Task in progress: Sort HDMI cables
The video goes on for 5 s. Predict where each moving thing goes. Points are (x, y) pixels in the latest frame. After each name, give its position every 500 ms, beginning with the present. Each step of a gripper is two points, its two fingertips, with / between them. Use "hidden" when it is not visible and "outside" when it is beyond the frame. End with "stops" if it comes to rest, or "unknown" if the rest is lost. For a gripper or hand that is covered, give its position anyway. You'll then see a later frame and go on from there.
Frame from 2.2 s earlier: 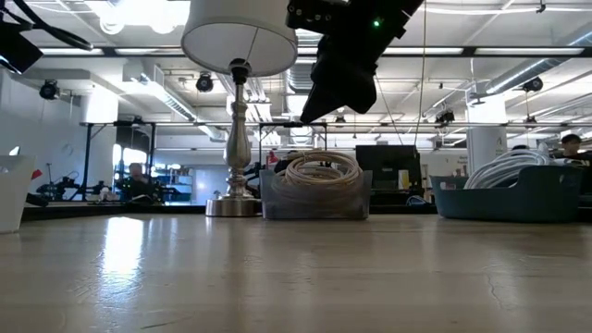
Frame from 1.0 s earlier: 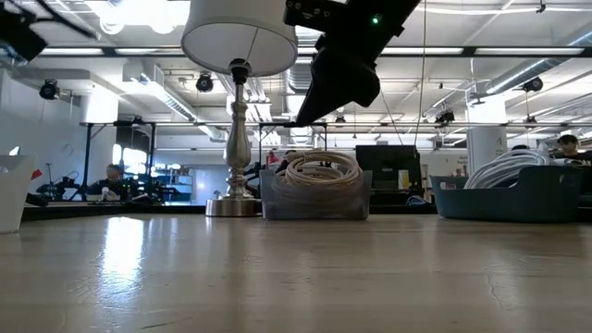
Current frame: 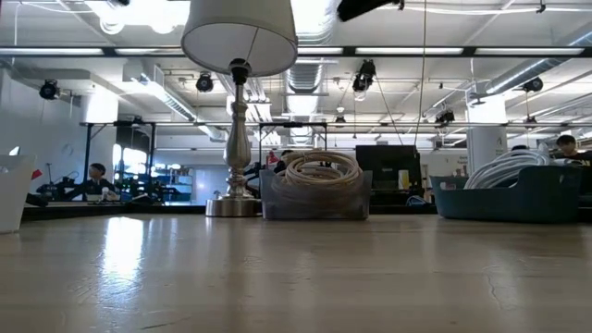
robot's left gripper: (127, 5)/outside (133, 2)/outside outside outside (143, 30)/(136, 23) (155, 73)/(151, 68) (159, 89)/(155, 84) (158, 93)/(155, 88) stops
robot's right gripper: (337, 18)/(338, 22) (415, 37)/(414, 43) (451, 6)/(443, 19) (478, 21)/(465, 34) (500, 17)/(481, 30) (511, 23)/(491, 37) (510, 38)/(488, 52) (509, 48)/(487, 61) (505, 54)/(483, 65) stops

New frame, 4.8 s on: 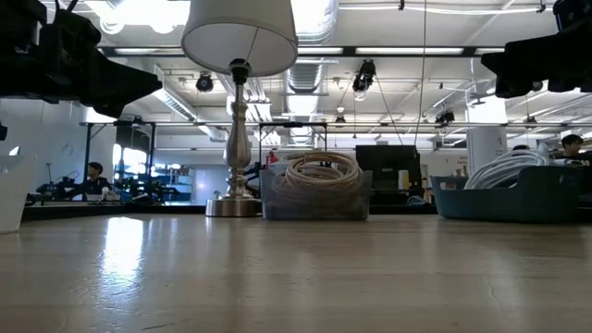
robot's left gripper: (158, 94)/(155, 90) (156, 106)/(153, 102) stops
robot's right gripper: (503, 50)/(482, 59) (503, 59)/(482, 69) (502, 67)/(481, 77) stops

